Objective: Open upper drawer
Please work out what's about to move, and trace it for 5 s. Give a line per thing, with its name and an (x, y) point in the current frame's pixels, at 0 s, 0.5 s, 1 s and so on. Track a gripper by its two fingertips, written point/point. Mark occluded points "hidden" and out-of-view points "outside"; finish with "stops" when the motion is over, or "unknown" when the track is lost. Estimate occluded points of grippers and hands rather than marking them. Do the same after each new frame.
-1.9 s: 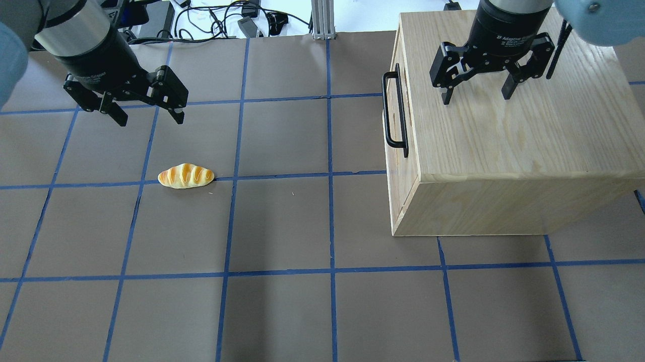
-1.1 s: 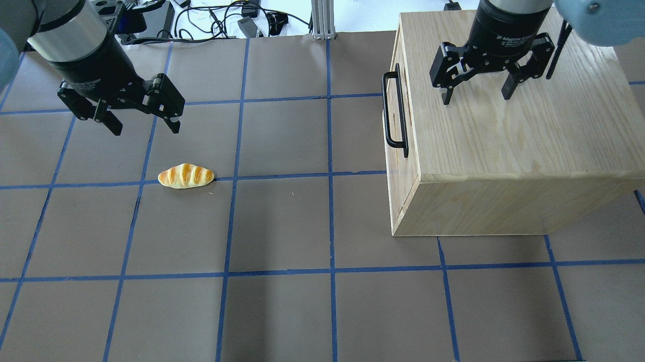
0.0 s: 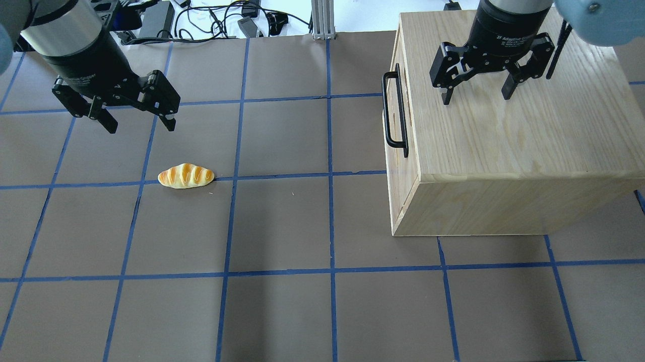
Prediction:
robot's left gripper: (118, 128)/(172, 127) (143, 111)/(194, 107) (206, 105)/(254, 95) (277, 104)/(321, 89) (322, 112)/(366, 98) (342, 116)/(385, 106) (345, 117)/(389, 108) (346, 118)/(389, 110) (346, 120)/(388, 112) (345, 120)/(387, 113) (341, 121)/(383, 114)

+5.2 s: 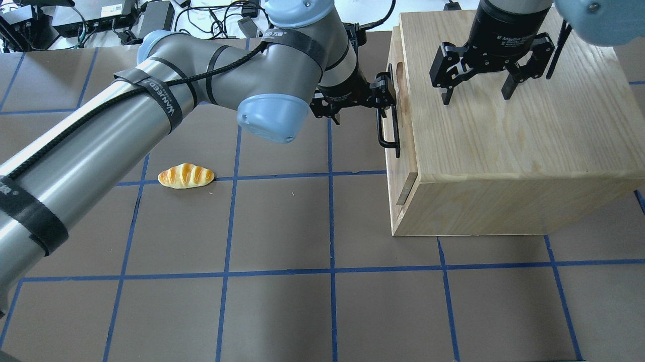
upper wooden drawer with black handle: (401, 114) (400, 114) (397, 114) (394, 114) (392, 114) (390, 114) (385, 114) (380, 115) stops
robot's left gripper: (341, 121)/(383, 115) (336, 122)/(378, 116) (333, 123)/(375, 117) (328, 122)/(371, 118) (322, 118)/(365, 115) (316, 114)/(359, 110) (306, 111)/(349, 107) (295, 107)/(338, 104) (286, 105)/(329, 103) (279, 102)/(322, 100) (293, 102)/(335, 97)

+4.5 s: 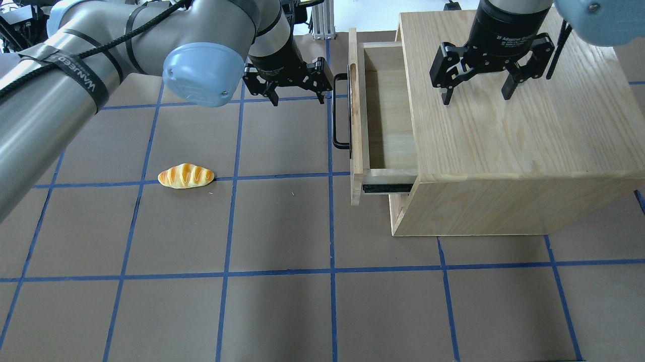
robot's left gripper: (279, 102)/(322, 100) (293, 102)/(335, 97) (295, 106)/(337, 101) (295, 108)/(336, 103) (289, 106)/(330, 103) (286, 105)/(327, 103) (282, 106)/(323, 105) (279, 104)/(321, 104) stops

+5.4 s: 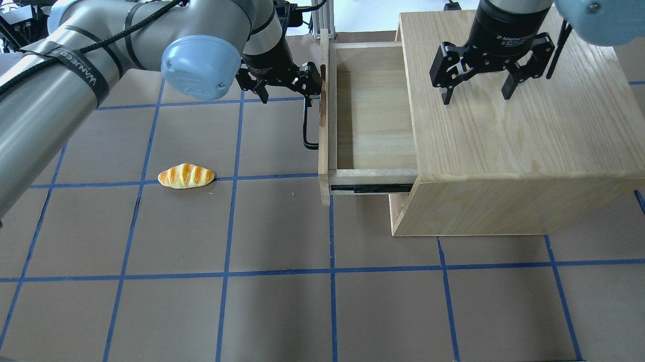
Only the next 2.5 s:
robot's left gripper: (268, 100)/(309, 103) (259, 101)/(302, 105) (229, 90)/(276, 92) (154, 96)/(205, 93) (117, 108)/(171, 104) (109, 117)/(164, 114)

